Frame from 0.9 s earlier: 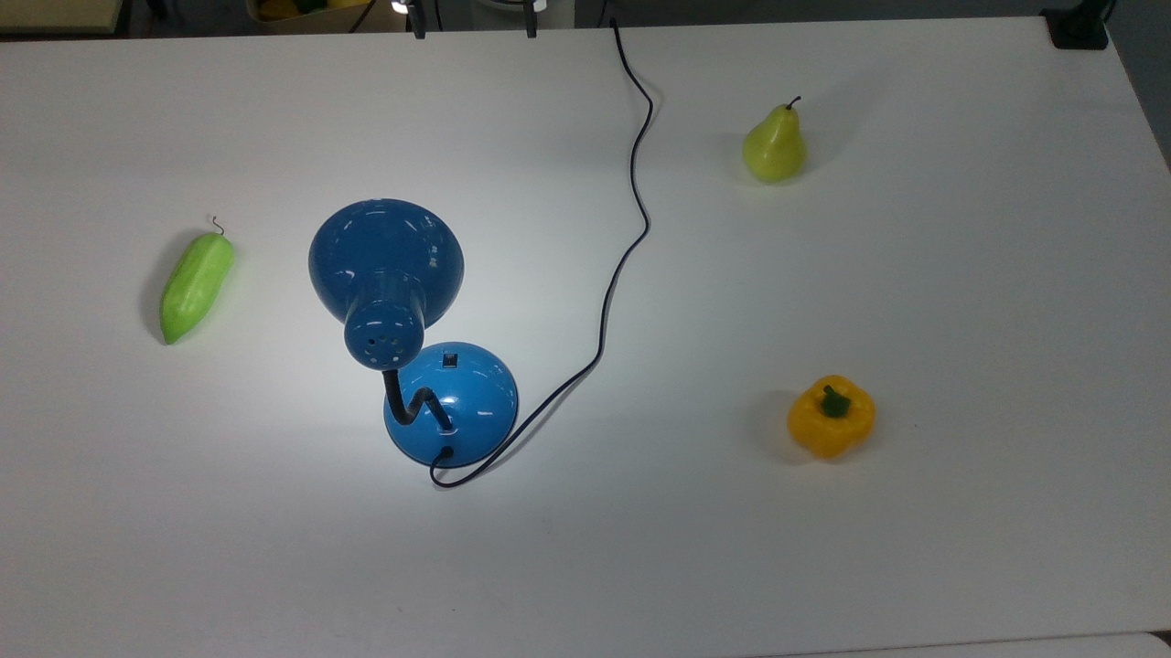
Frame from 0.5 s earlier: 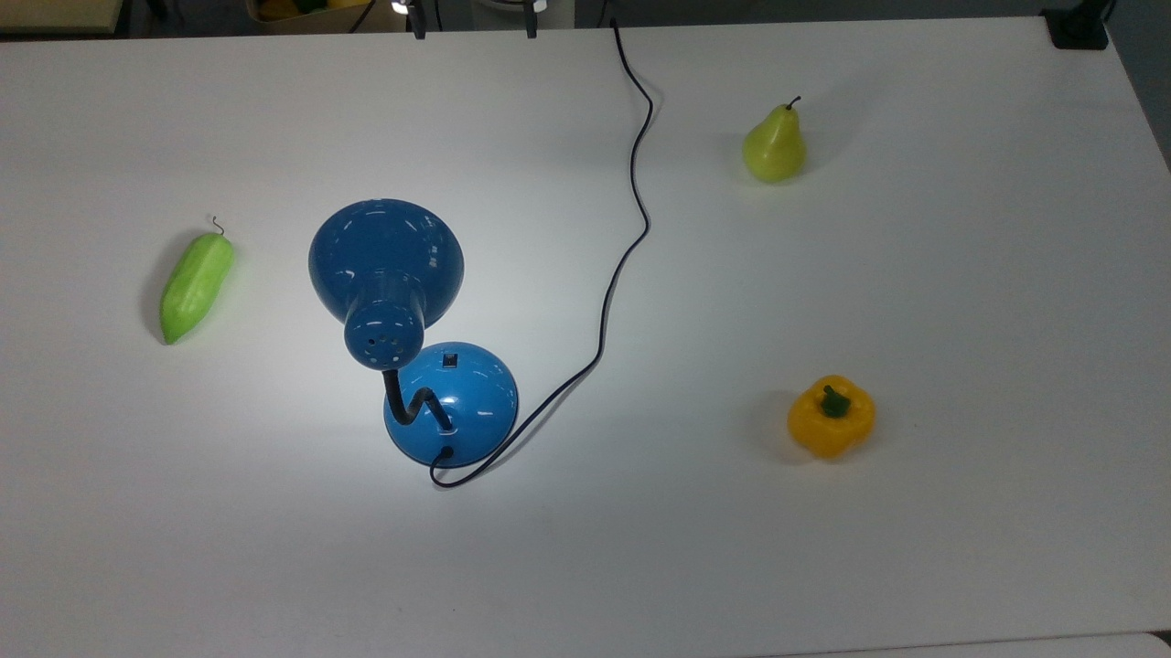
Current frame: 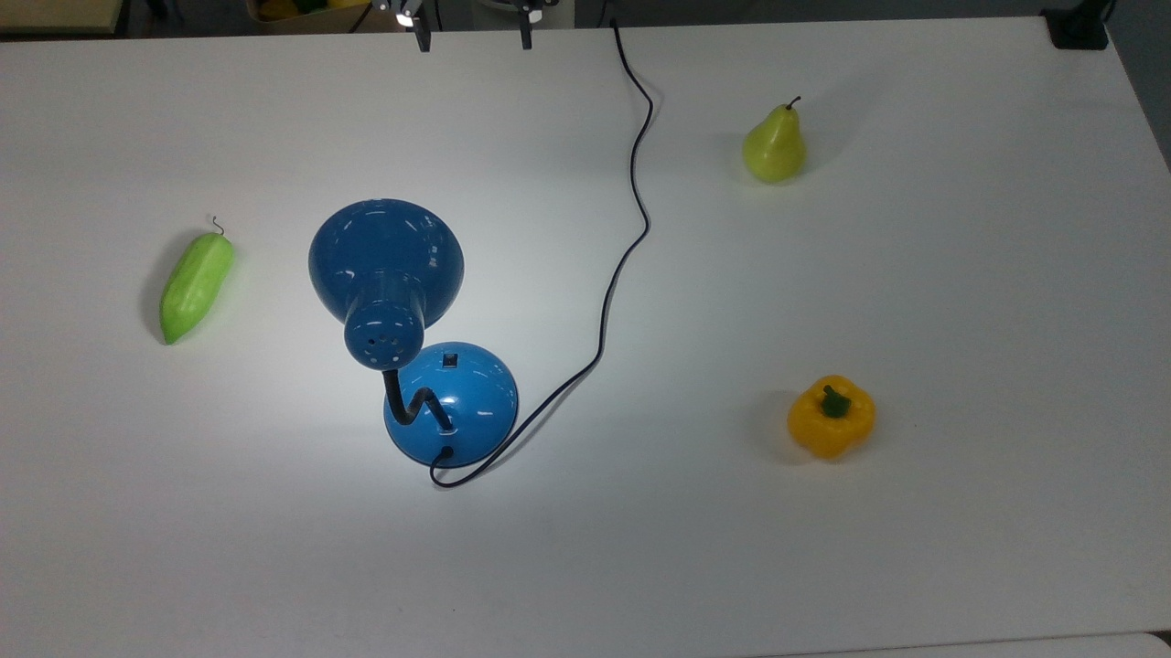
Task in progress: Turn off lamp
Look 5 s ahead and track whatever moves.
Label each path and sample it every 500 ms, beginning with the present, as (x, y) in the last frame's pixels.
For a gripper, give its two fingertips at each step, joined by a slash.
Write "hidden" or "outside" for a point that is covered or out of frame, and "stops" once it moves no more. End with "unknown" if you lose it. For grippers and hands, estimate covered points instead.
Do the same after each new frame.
black two-finger gripper: (424, 49)/(527, 48) (460, 60)/(496, 58) (475, 63)/(493, 62) (486, 75)/(497, 75) (492, 116)/(501, 115) (491, 176)/(500, 174) (494, 217)/(503, 217) (491, 267)/(500, 267) (478, 303)/(486, 303) (463, 334)/(471, 334) (450, 353)/(457, 353)

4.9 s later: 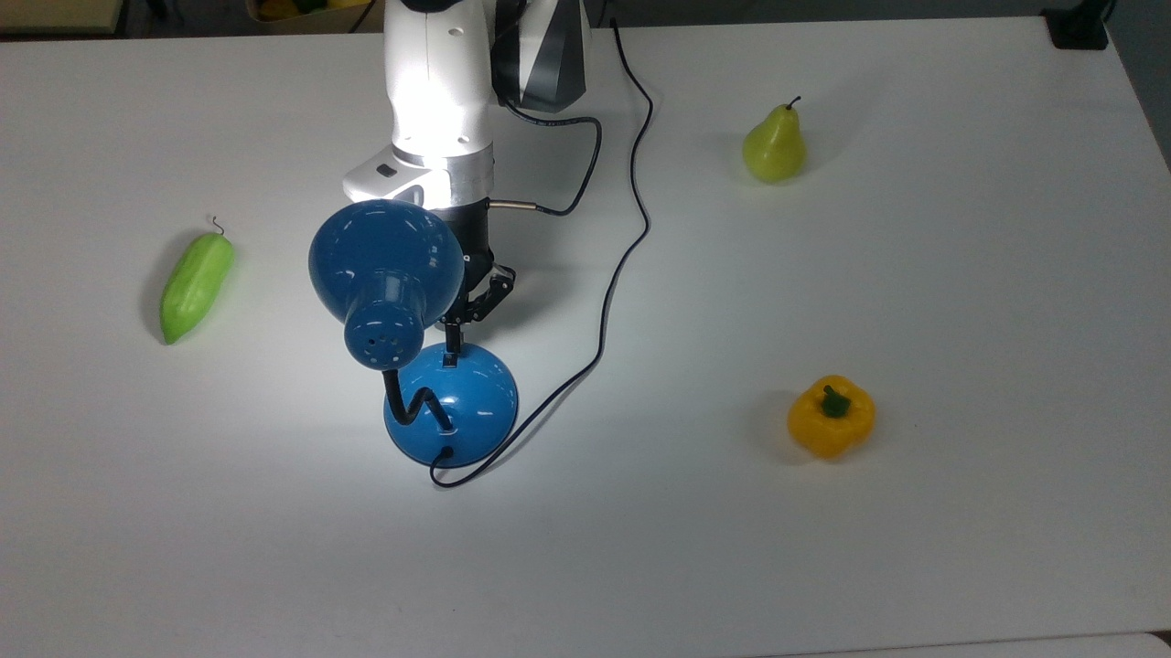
black two-finger gripper: (450, 351)/(457, 351) (446, 362)/(456, 362) (446, 362)/(456, 362) (446, 362)/(456, 362) (446, 364)/(456, 364) (447, 353)/(457, 354) (449, 292)/(471, 294) (439, 176)/(511, 184) (420, 72)/(528, 91) (410, 29)/(541, 44) (410, 29)/(547, 35)

